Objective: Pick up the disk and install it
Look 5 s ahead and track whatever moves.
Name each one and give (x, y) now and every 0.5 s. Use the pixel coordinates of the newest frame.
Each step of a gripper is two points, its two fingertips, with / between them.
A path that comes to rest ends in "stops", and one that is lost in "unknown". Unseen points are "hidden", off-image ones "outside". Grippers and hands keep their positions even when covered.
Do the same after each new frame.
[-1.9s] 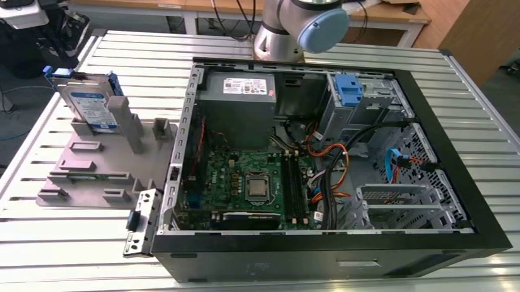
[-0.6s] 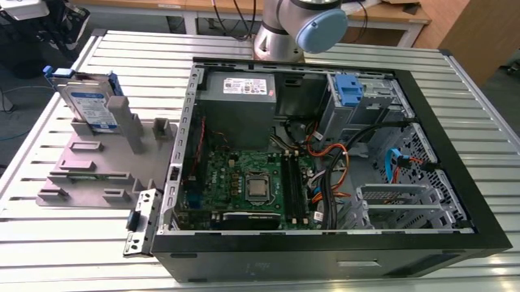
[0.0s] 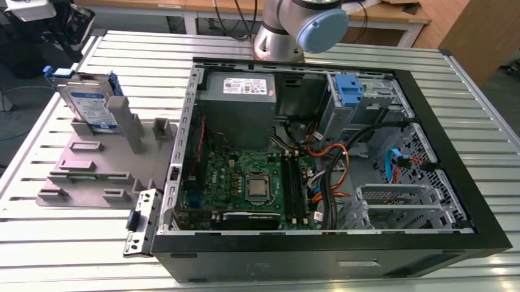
gripper: (81, 61)/(80, 61) (84, 63)/(83, 63) (84, 65)/(84, 65) (83, 68)/(83, 68) (82, 71)/(82, 71) stops

